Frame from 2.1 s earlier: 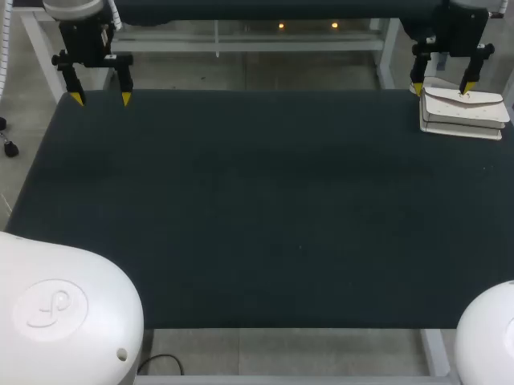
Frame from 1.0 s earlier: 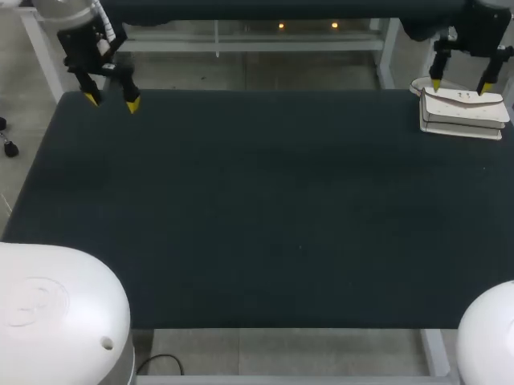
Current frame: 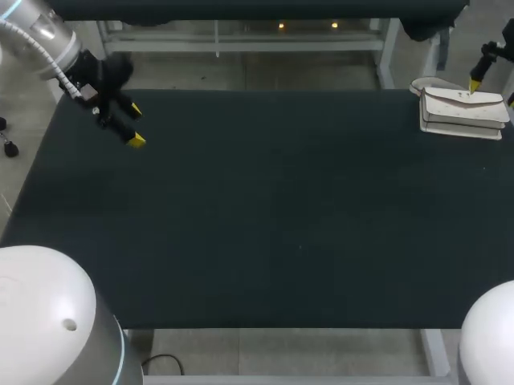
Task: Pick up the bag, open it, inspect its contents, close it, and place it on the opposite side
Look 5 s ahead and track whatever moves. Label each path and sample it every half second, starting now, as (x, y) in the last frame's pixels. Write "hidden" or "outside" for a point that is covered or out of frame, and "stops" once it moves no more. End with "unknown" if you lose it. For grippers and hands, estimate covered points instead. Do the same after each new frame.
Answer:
robot's left gripper: (137, 126) (148, 136) (163, 140) (170, 146) stops
robot's right gripper: (494, 96) (503, 97) (507, 99) (510, 98) (511, 97) outside outside (511, 117) (508, 111) (492, 108) (491, 99)

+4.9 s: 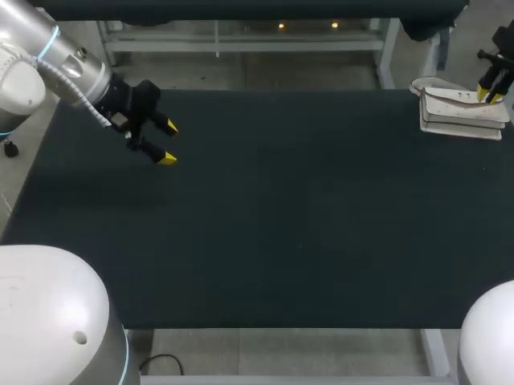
white handbag: (462, 111) (462, 111) (462, 111) (462, 111) (462, 111) (457, 111) (449, 112) (437, 116) (418, 124) (401, 133) (393, 137)
robot's right gripper: (487, 99) (511, 103) outside (512, 119) (510, 116) (505, 114) (500, 115) (477, 117) (459, 122) (440, 135) (435, 135)

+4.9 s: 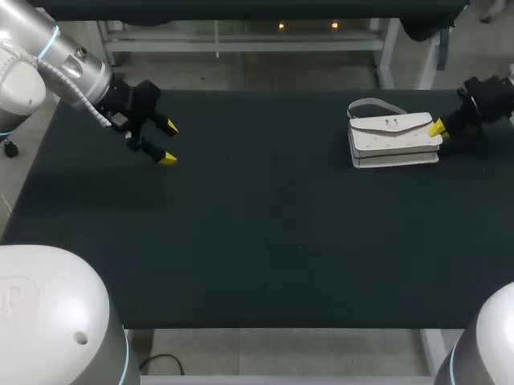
white handbag: (394, 136) (386, 138) (365, 148) (344, 157) (320, 162) (300, 168) (279, 172) (270, 173) stops
robot's right gripper: (436, 135) (428, 134) (407, 148) (387, 158) (365, 162) (349, 167) (320, 170) (311, 174) (308, 176) (314, 173) (327, 150)

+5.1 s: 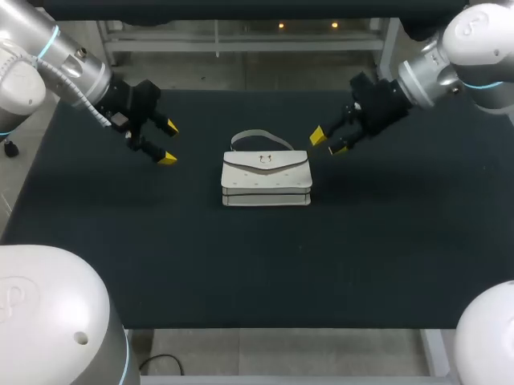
robot's left gripper: (171, 144) (171, 144) (179, 129) (192, 128) (195, 132) (201, 134) (210, 134) (224, 134) (230, 134) (233, 135) (234, 145)
robot's right gripper: (327, 145) (326, 139) (318, 139) (311, 158) (309, 159) (298, 168) (300, 179) (294, 182) stops

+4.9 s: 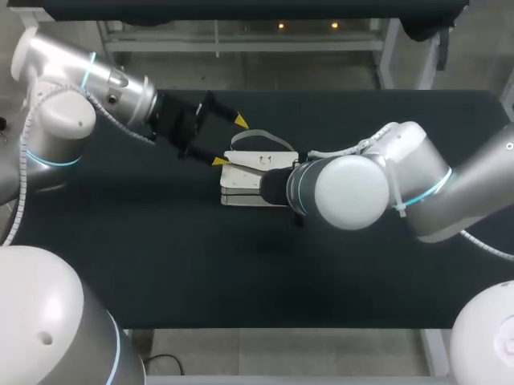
robot's left gripper: (234, 142) (240, 156) (246, 162) (250, 161) (252, 161) (250, 145) (246, 134) (246, 138) (249, 144) (253, 140) (254, 139)

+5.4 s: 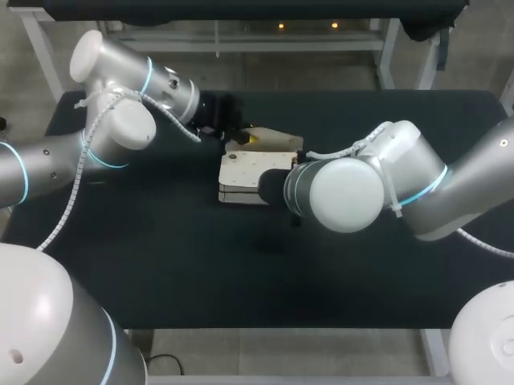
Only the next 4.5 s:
white handbag: (263, 167) (257, 156) (255, 146) (256, 140) (259, 136) (258, 134) (258, 132) (259, 129) stops
robot's left gripper: (254, 136) (253, 123) (251, 106) (249, 103) (252, 96) (251, 88) stops
robot's right gripper: (291, 185) (293, 174) (298, 156) (294, 146) (291, 126) (291, 113) (286, 109) (285, 115) (283, 124) (282, 128)

